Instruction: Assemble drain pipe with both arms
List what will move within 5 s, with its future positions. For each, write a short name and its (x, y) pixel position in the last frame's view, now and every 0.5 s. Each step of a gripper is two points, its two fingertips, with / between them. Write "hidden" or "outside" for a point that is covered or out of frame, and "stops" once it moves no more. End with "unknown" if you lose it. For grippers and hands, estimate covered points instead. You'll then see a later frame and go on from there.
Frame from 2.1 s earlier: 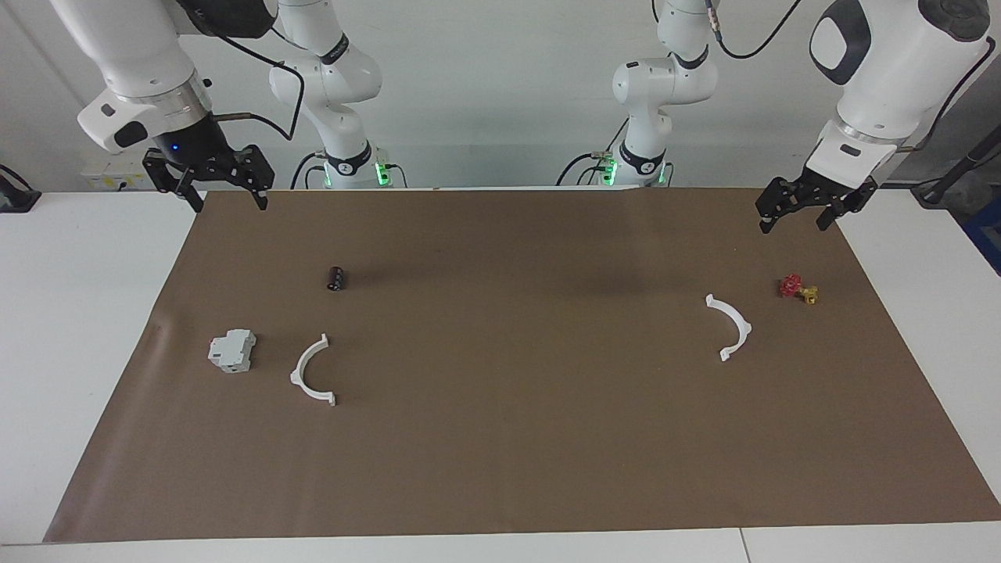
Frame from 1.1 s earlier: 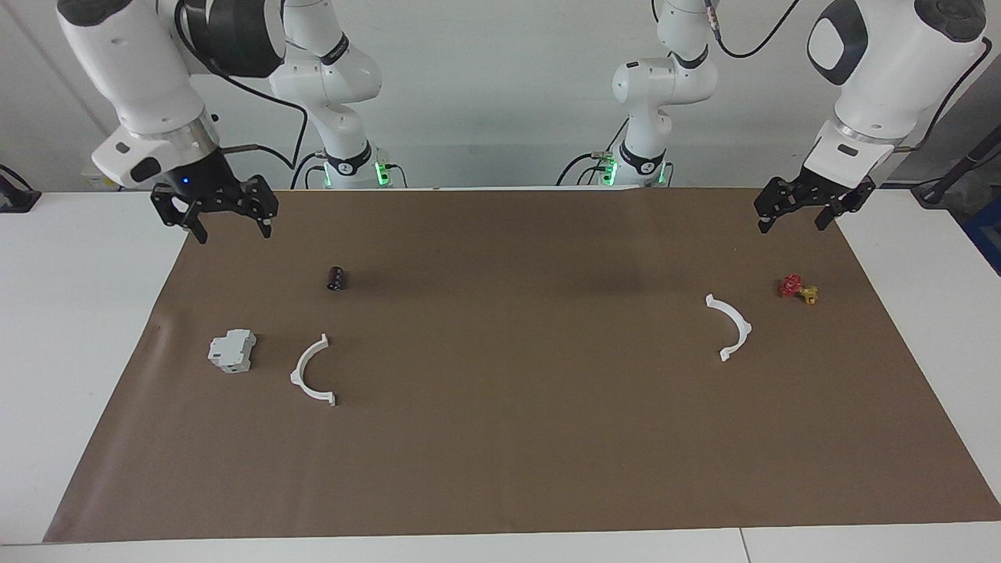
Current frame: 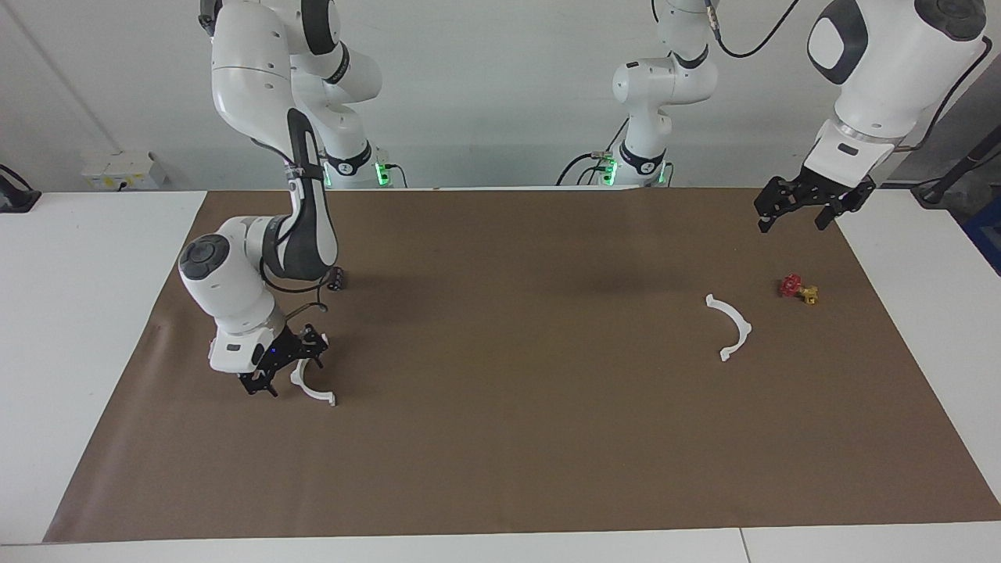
white half-ring pipe clamp: (311, 371) (312, 370) (319, 365) (367, 348) (444, 327) (487, 323) (501, 324) stops
robot's right gripper: (275, 392)/(317, 367) (279, 391)/(310, 373) (297, 387)/(307, 381) (342, 358)/(353, 356) (427, 333)/(437, 331) (472, 329)/(482, 327) (481, 330)/(490, 329) (486, 330)/(495, 329) (487, 333)/(496, 332) (487, 333)/(496, 332) (481, 330)/(509, 326)

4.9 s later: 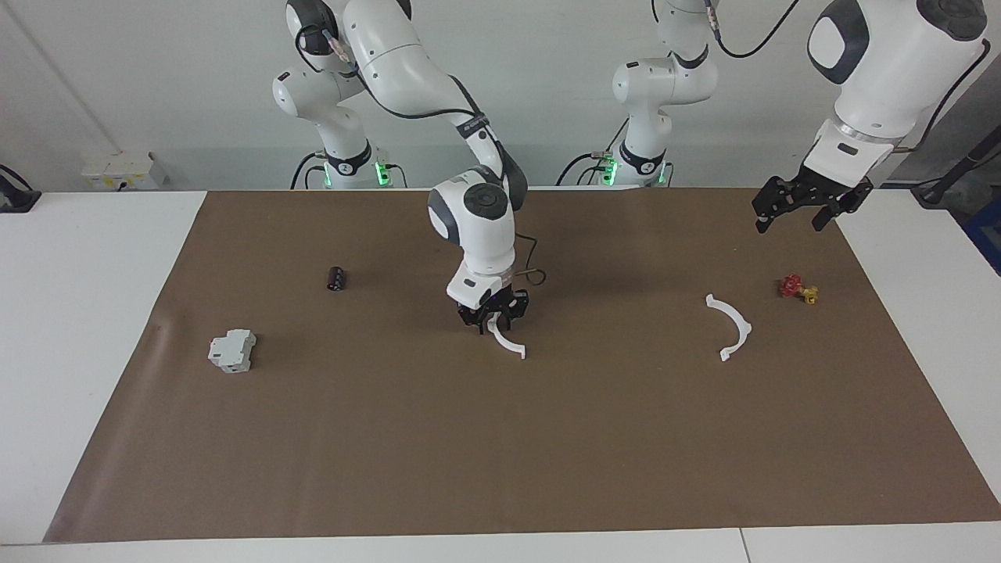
white half-ring pipe clamp: (730, 327) (730, 327) (730, 327) (730, 327) (730, 327) (730, 327) (730, 327) (725, 325) (704, 324) (664, 330) (598, 320)
robot's left gripper: (765, 227)/(817, 225) (767, 230)/(819, 227) (759, 256)/(804, 248) (733, 298)/(768, 284) (725, 305)/(755, 289) (714, 316)/(742, 299) (715, 316)/(742, 298) (720, 314)/(733, 306) (708, 312)/(710, 311) (660, 315)/(661, 313) (592, 305)/(594, 303)
robot's right gripper: (483, 332)/(504, 329) (453, 301)/(499, 295) (321, 266)/(375, 266) (233, 227)/(287, 230) (206, 215)/(260, 220) (193, 211)/(252, 213) (191, 207)/(249, 210) (197, 203)/(255, 205) stops

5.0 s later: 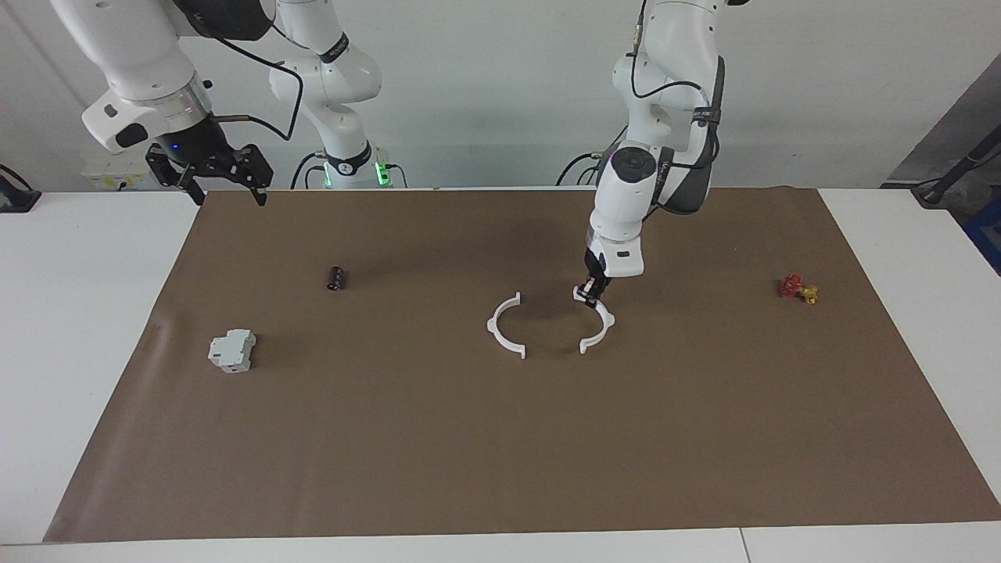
white half-ring pipe clamp: (594, 319) (570, 334) (549, 325) (546, 325) stops
robot's left gripper: (591, 305)/(593, 303) (563, 319)/(564, 317) (544, 310)/(545, 308) (542, 309)/(543, 307) stops

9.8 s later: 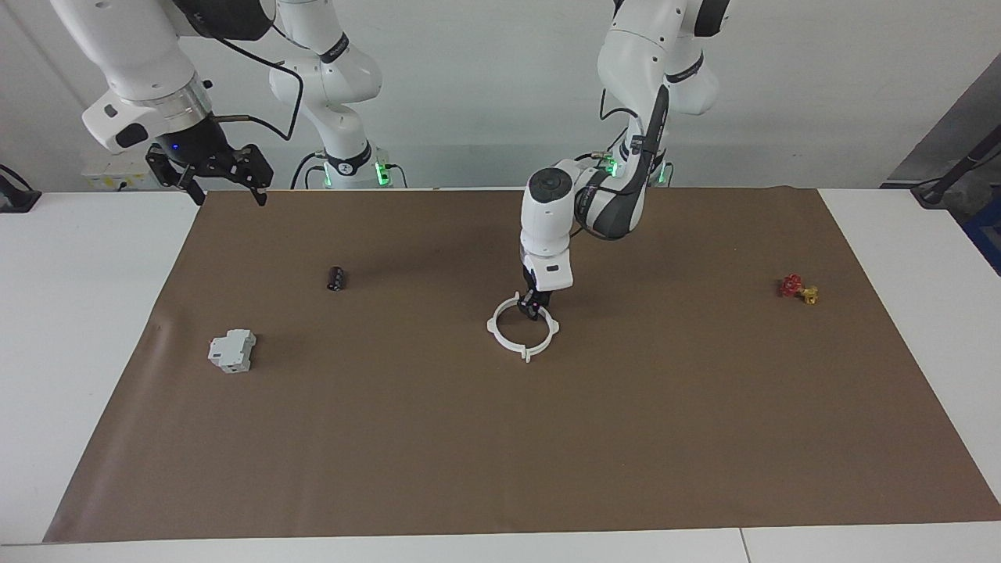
robot's left gripper: (533, 317)/(543, 305) (528, 322)/(548, 295) (529, 321)/(550, 293) (542, 318)/(563, 288) (605, 281)/(632, 252) (701, 240)/(740, 219) (748, 221)/(795, 211) (762, 217)/(811, 211) stops

